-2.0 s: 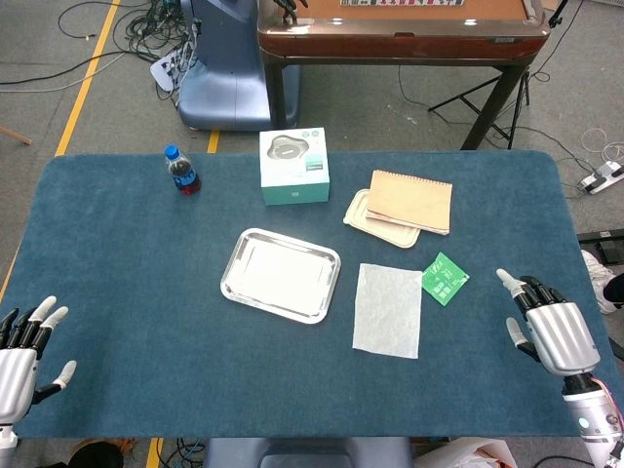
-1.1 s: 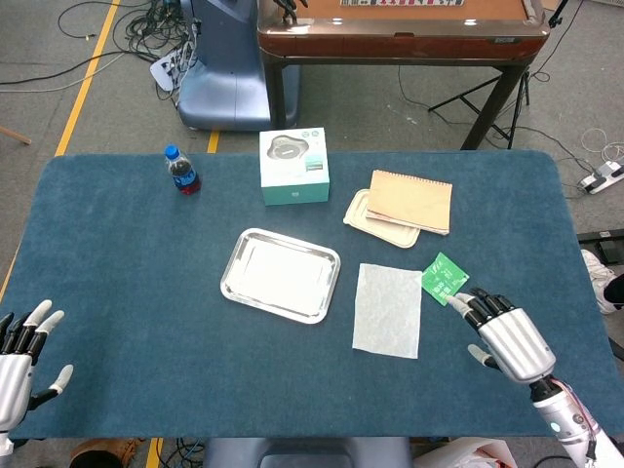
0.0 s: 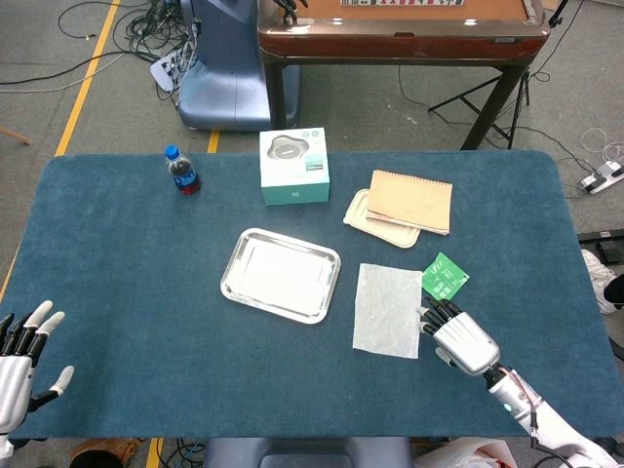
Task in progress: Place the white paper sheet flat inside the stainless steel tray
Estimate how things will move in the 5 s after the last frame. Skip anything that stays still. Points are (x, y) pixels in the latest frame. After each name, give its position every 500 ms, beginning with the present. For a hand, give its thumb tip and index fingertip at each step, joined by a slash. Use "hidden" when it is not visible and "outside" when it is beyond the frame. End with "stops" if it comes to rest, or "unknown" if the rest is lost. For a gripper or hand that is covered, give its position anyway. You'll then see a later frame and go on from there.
white paper sheet: (387, 310) (387, 310) (387, 310) (386, 309) (382, 305) (380, 300) (363, 286) (321, 279) (294, 280) (297, 283) (305, 281)
left robot hand: (71, 368)/(62, 314) (67, 369)/(59, 315) (63, 370)/(53, 316) stops
right robot hand: (438, 350)/(421, 327) (429, 353)/(411, 330) (424, 350)/(407, 328) (418, 347)/(400, 325) (408, 338)/(394, 319) (398, 319)/(389, 306) (376, 292)/(371, 280) (320, 276)/(314, 265) (296, 280)/(290, 270) (305, 288)/(301, 280) (319, 288)/(314, 279)

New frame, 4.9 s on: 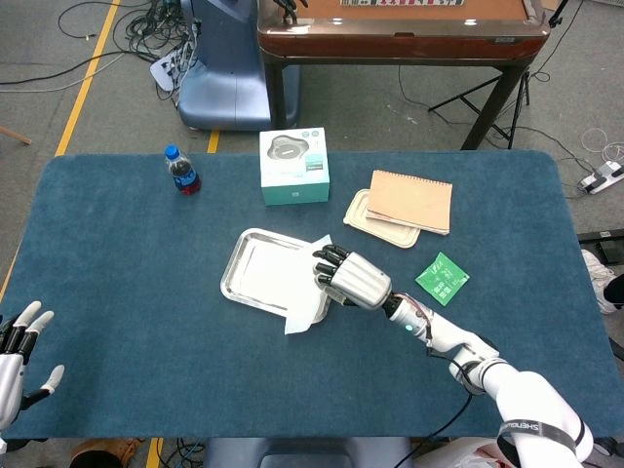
white paper sheet: (307, 281) (296, 282) (290, 286) (288, 285) (283, 272) stops
right robot hand: (322, 288)/(317, 279) (310, 291)/(305, 282) (305, 295)/(298, 286) (308, 294)/(297, 284) (320, 284)/(296, 263) (334, 276)/(300, 241) (338, 272)/(303, 239) (336, 272)/(306, 242) (324, 275)/(302, 255) (318, 272)/(298, 251) (309, 270)/(290, 248)

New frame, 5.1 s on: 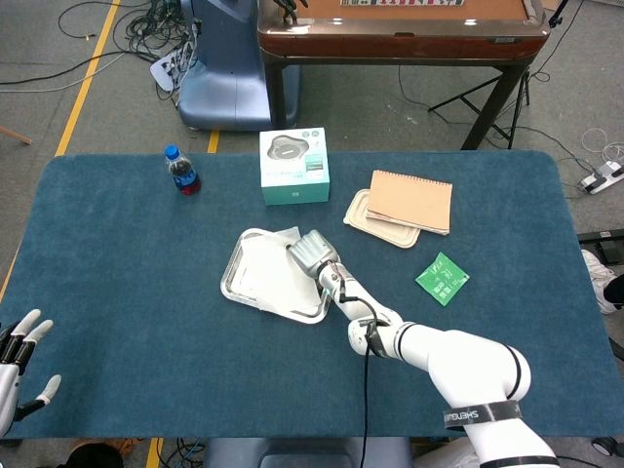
white paper sheet: (280, 271) (267, 275) (266, 277) (267, 278) (277, 278) stops
right robot hand: (307, 270)/(288, 248) (292, 274)/(272, 254) (291, 305)/(261, 290) (313, 321)/(285, 306) (331, 318)/(303, 303) (342, 308)/(316, 294) (347, 297)/(322, 281) (341, 288)/(316, 271) (323, 281)/(296, 264) (304, 300)/(277, 285) (313, 313)/(285, 299)

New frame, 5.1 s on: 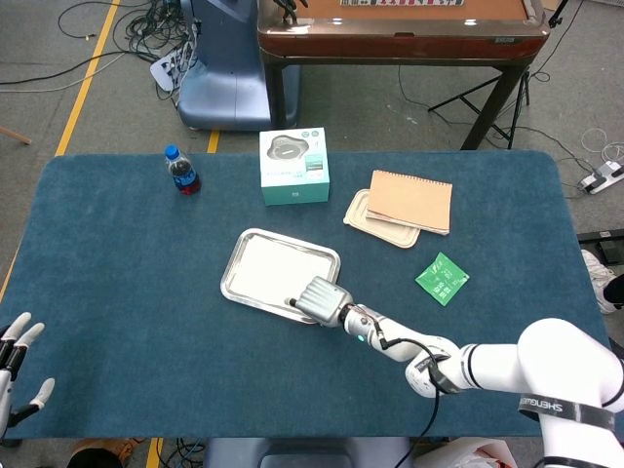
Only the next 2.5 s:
left robot hand: (52, 379)/(42, 325) (54, 379)/(45, 325) (54, 379)/(45, 324) (54, 377)/(45, 323) (59, 370)/(51, 317) (65, 367)/(59, 313)
right robot hand: (315, 316)/(287, 302) (325, 321)/(297, 306) (331, 320)/(302, 305) (347, 310)/(313, 286) (421, 292)/(390, 244) (487, 295)/(468, 251)

